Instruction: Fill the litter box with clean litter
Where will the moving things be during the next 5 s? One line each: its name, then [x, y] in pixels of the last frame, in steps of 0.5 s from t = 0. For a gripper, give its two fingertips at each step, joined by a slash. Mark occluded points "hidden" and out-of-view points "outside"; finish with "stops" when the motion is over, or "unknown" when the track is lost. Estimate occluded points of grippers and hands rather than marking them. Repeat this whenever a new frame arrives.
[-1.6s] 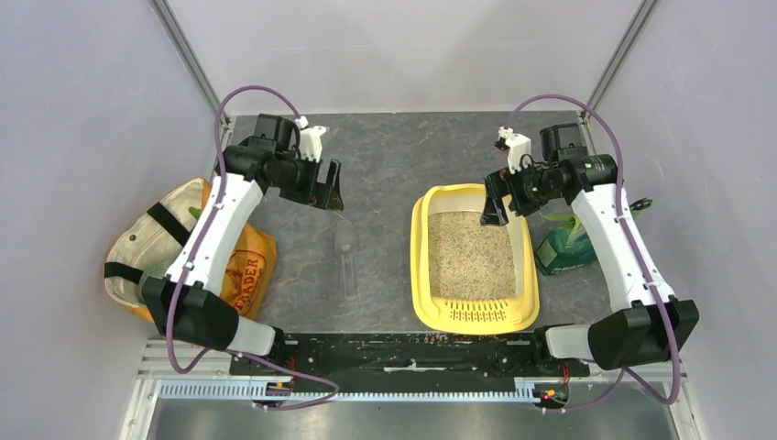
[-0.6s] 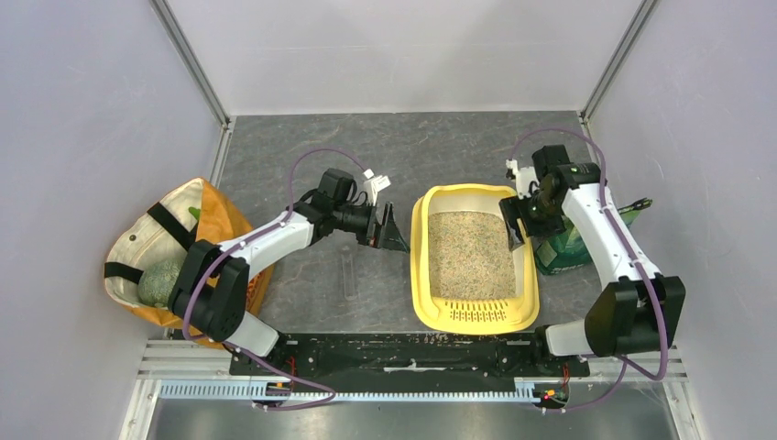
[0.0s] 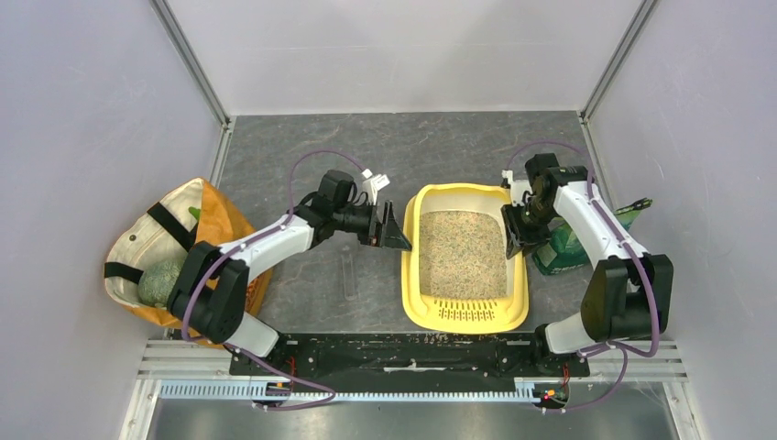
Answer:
yellow litter box: [465, 259] [440, 242] [415, 224] [392, 208] [383, 195] stops
green litter bag: [583, 239] [583, 239] [583, 239] [583, 239] [583, 239] [583, 239] [583, 239] [583, 239] [583, 239] [573, 240] [548, 237]
robot's left gripper: [397, 245]/[411, 247] [388, 243]/[401, 244] [369, 227]/[383, 226] [343, 187]/[357, 185] [335, 179]/[348, 176] [320, 176]/[343, 169] [305, 138]/[329, 143] [318, 158]/[342, 166] stops
robot's right gripper: [508, 257]/[519, 255] [494, 251]/[504, 251] [469, 240]/[479, 240] [435, 207]/[445, 209] [426, 191]/[436, 193] [423, 174]/[449, 172] [545, 180]/[576, 155] [582, 196]/[622, 203] [585, 209]/[620, 228] [585, 223]/[585, 223] [533, 198]/[533, 198]

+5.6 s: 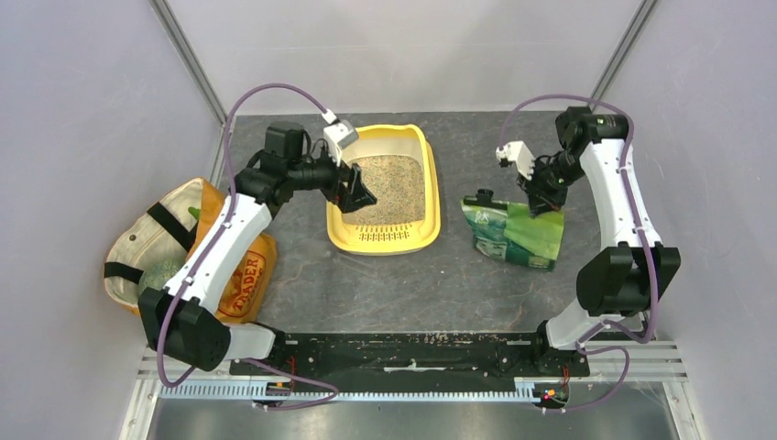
black bag clip: [484, 197] [496, 202] [498, 204] [498, 204] [481, 210] [461, 216] [448, 220] hidden hidden [402, 290] [402, 290]
robot's left gripper: [358, 179]/[376, 199] [425, 190]/[428, 222] [491, 177]/[487, 210] [500, 200]/[498, 213] [501, 207]/[501, 207] [497, 177]/[497, 177] [422, 263]/[422, 264] [396, 287]/[396, 288] [404, 278]/[403, 299] [446, 217]/[449, 253] [488, 200]/[488, 231]
robot's right gripper: [531, 215]/[531, 215] [534, 234]/[543, 214] [549, 220]/[570, 202] [556, 218]/[577, 203] [557, 217]/[578, 202] [558, 213]/[578, 198] [550, 204]/[577, 188] [547, 205]/[573, 191] [546, 210]/[571, 197] [550, 204]/[576, 190] [552, 205]/[580, 191]

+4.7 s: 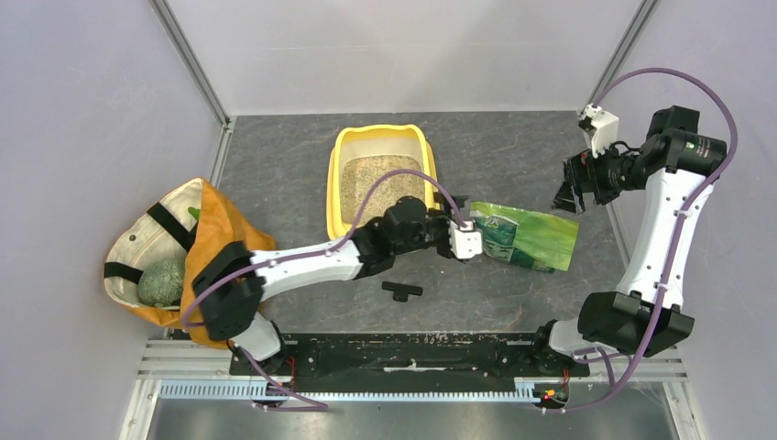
robot's left gripper: [469, 199]/[473, 233] [498, 196]/[498, 223] [503, 205]/[503, 205] [499, 204]/[499, 204] [499, 204]/[499, 204] [498, 206]/[498, 206] [497, 206]/[497, 209] [488, 180]/[493, 199] [500, 188]/[502, 203] [497, 195]/[498, 206] [494, 194]/[494, 202]
robot's right gripper: [552, 204]/[578, 189] [553, 205]/[581, 191] [557, 213]/[586, 188] [552, 243]/[575, 209] [539, 260]/[556, 223] [538, 260]/[560, 228] [560, 216]/[560, 216] [556, 221]/[556, 221] stops

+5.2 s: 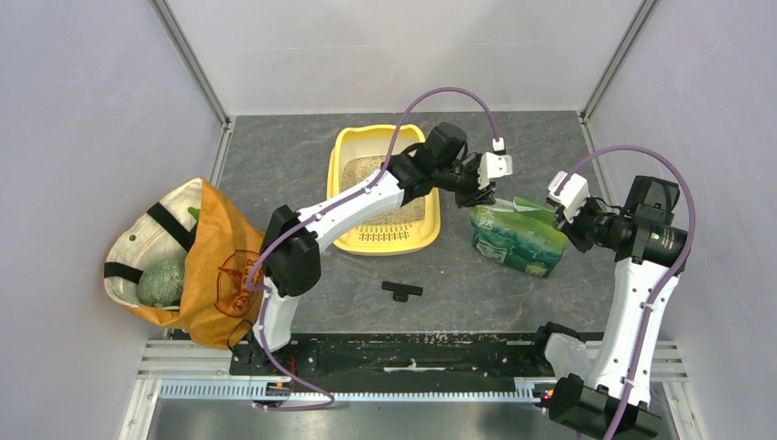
green litter bag: [518, 236] [517, 237] [516, 237] [515, 237] [514, 236] [517, 232] [516, 246] [515, 242] [518, 224] [513, 224] [507, 224]
robot's left gripper: [494, 195]/[495, 202] [493, 196]/[493, 214] [490, 196]/[496, 215] [469, 197]/[485, 211] [473, 210]/[482, 215] [489, 205]/[489, 205] [473, 209]/[484, 213] [485, 220]/[485, 220] [507, 195]/[507, 195] [483, 205]/[483, 205] [479, 209]/[479, 209]
robot's right gripper: [553, 223]/[553, 223] [550, 223]/[550, 223] [549, 222]/[549, 222] [549, 222]/[549, 222] [547, 224]/[547, 224] [544, 212]/[544, 212] [537, 229]/[537, 229] [538, 224]/[538, 224] [528, 199]/[528, 199] [530, 218]/[535, 204] [540, 220]/[550, 201]

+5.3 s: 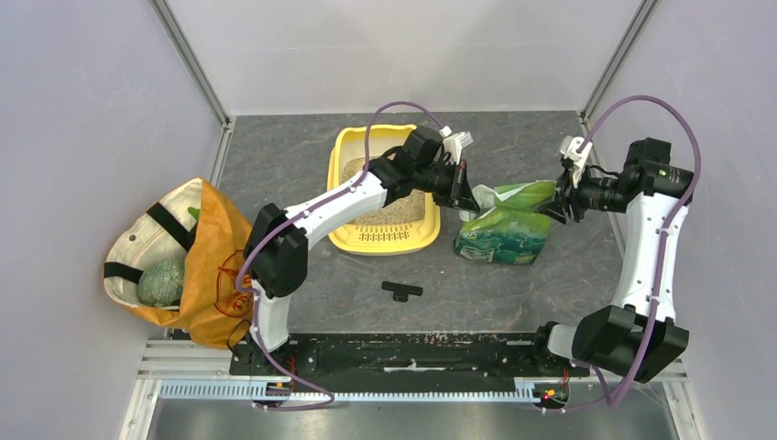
robot's left gripper: [479, 210]/[479, 210] [474, 205]/[480, 206] [471, 176]/[472, 176] [485, 203]/[485, 203] [510, 209]/[510, 209] [522, 208]/[522, 208] [482, 199]/[490, 199] [454, 189]/[474, 194] [456, 223]/[473, 219] [478, 203]/[478, 203] [469, 210]/[469, 210]

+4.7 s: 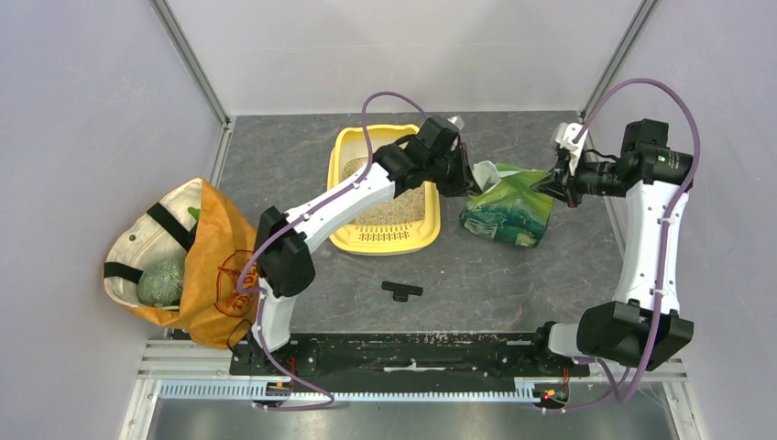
clear plastic scoop: [347, 258] [347, 258] [347, 258] [347, 258] [347, 258] hidden hidden hidden hidden [412, 220] [412, 219]
robot's left gripper: [481, 193]/[481, 193] [461, 206]/[475, 205] [411, 167]/[437, 180] [326, 245]/[326, 273] [351, 274]/[345, 290] [367, 265]/[363, 279] [370, 273]/[366, 283] [365, 285]/[365, 285] [395, 250]/[395, 250] [421, 196]/[421, 196] [419, 188]/[419, 188]
robot's right gripper: [531, 186]/[531, 186] [524, 202]/[529, 188] [524, 195]/[539, 165] [528, 166]/[554, 138] [521, 180]/[546, 156] [521, 186]/[546, 163] [521, 189]/[546, 166] [520, 189]/[545, 166] [509, 184]/[529, 164] [475, 208]/[486, 185] [431, 232]/[435, 204]

